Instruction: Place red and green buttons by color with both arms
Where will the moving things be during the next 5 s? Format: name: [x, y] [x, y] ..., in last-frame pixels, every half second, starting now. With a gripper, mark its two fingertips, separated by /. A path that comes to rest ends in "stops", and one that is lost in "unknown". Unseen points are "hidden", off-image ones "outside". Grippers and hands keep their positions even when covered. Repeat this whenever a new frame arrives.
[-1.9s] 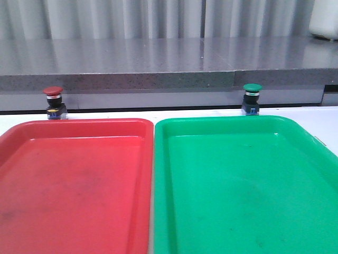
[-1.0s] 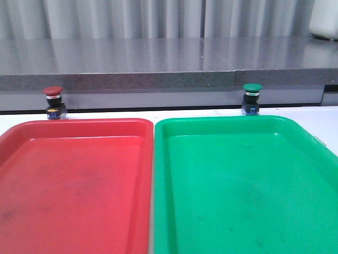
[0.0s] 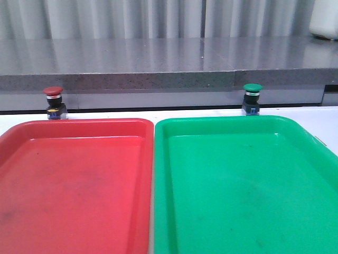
red push button: [55, 103] [55, 103] [55, 103] [55, 103] [55, 103] [55, 103] [55, 103] [50, 94] [42, 82] [46, 116] [50, 152]
robot's left gripper: outside outside outside outside/[7, 2] [30, 64]/[64, 67] [41, 95]/[71, 95] [51, 102]/[66, 102] [41, 78]/[56, 78] [36, 75]/[55, 74] [45, 155]/[66, 155] [50, 162]/[71, 161]

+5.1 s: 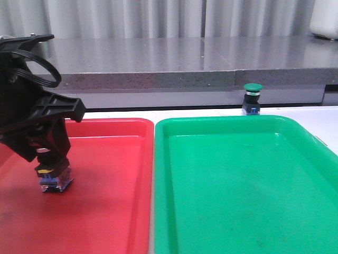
green push button: [252, 99] [252, 99] [252, 99] [252, 99] [252, 99] [252, 99] [252, 99] [253, 99] [253, 98] [252, 71] [260, 128]
robot's left gripper: [49, 161]/[72, 161] [28, 107]/[69, 105] outside outside outside stops
robot's right gripper: outside outside outside outside outside [282, 37]/[319, 35] [242, 81]/[272, 81] [235, 98]/[261, 98] [243, 94]/[260, 95] [240, 52]/[259, 53] [248, 121]/[271, 119]

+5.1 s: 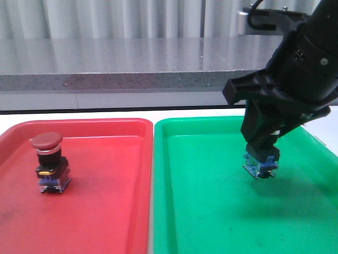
green push button: [263, 148] [250, 160] [253, 160] stops
robot's right gripper: [245, 136]/[268, 134] [232, 149]/[255, 148] [238, 151]/[260, 149] [235, 155]/[267, 150] [264, 56]/[271, 56] outside outside outside stops

